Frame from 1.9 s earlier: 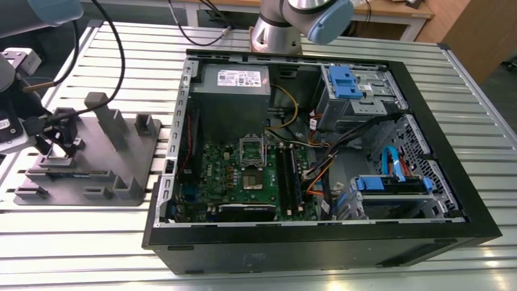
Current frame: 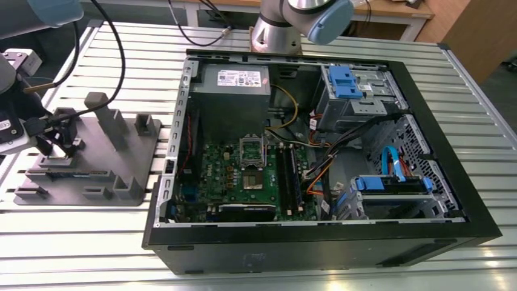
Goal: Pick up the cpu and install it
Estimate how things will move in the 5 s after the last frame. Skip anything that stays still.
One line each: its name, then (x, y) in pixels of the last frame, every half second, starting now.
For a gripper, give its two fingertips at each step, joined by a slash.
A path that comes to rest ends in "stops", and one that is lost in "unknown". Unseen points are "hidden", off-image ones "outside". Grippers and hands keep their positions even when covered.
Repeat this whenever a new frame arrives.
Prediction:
silver square CPU chip: (57, 152) (57, 152) (57, 152) (57, 151) (57, 151) (56, 150) (55, 149) (53, 148) (52, 147) stops

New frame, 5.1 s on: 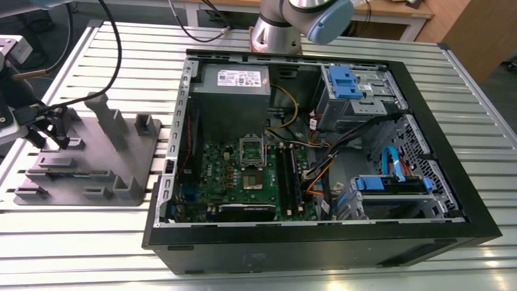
silver square CPU chip: (50, 144) (49, 143) (48, 142) (47, 141) (46, 140) (46, 140) (44, 138) (42, 135) (39, 133) (37, 130) (33, 126)
gripper: (68, 157)/(48, 157) (67, 156)/(47, 157) (66, 155)/(45, 155) (64, 153)/(43, 153) (64, 152)/(43, 153) (64, 152)/(43, 153) (63, 151)/(42, 152) (61, 149)/(40, 150) (58, 146)/(37, 147) (56, 144)/(34, 144) (53, 141)/(31, 141)

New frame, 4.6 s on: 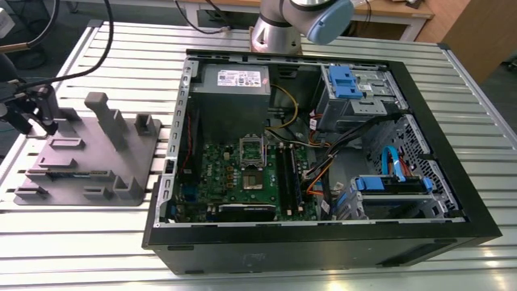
silver square CPU chip: (36, 129) (33, 126) (29, 122) (26, 118) stops
gripper: (56, 143)/(34, 144) (53, 140)/(30, 140) (49, 136)/(26, 136) (44, 131)/(21, 131) (43, 130)/(20, 130) stops

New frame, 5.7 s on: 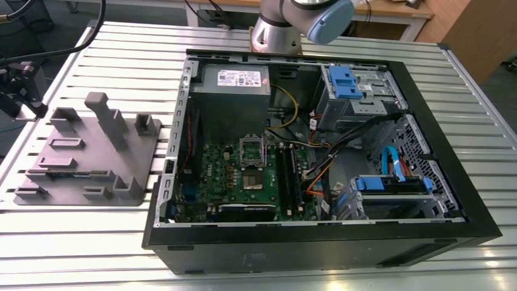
silver square CPU chip: (26, 113) (26, 113) (27, 113) (27, 112) (28, 112) (28, 112) (28, 112) (26, 110) (22, 105) (13, 96) (7, 88)
gripper: (45, 126)/(22, 127) (45, 126)/(22, 126) (46, 125)/(22, 126) (46, 125)/(23, 125) (48, 125)/(25, 125) (48, 125)/(24, 125) (48, 125)/(24, 125) (47, 124)/(24, 125) (42, 119)/(19, 119) (34, 109)/(10, 110) (27, 101)/(1, 101)

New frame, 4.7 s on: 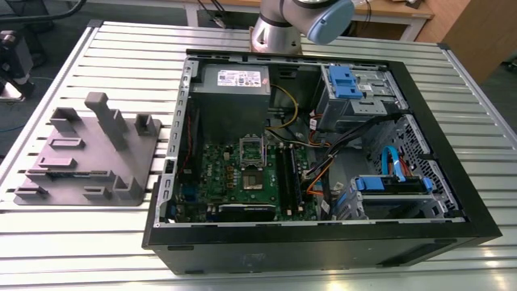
silver square CPU chip: (10, 92) (5, 86) (3, 81) (3, 80) (4, 79) (8, 79) (10, 79) (12, 79) (12, 79) (15, 79) (19, 79)
gripper: (31, 106)/(6, 106) (24, 98)/outside (21, 94)/outside (21, 94)/outside (24, 94)/outside (29, 94)/(3, 94) (32, 94)/(6, 94) (33, 94)/(6, 94) (33, 94)/(7, 94) (35, 94)/(9, 94) (39, 94)/(13, 94)

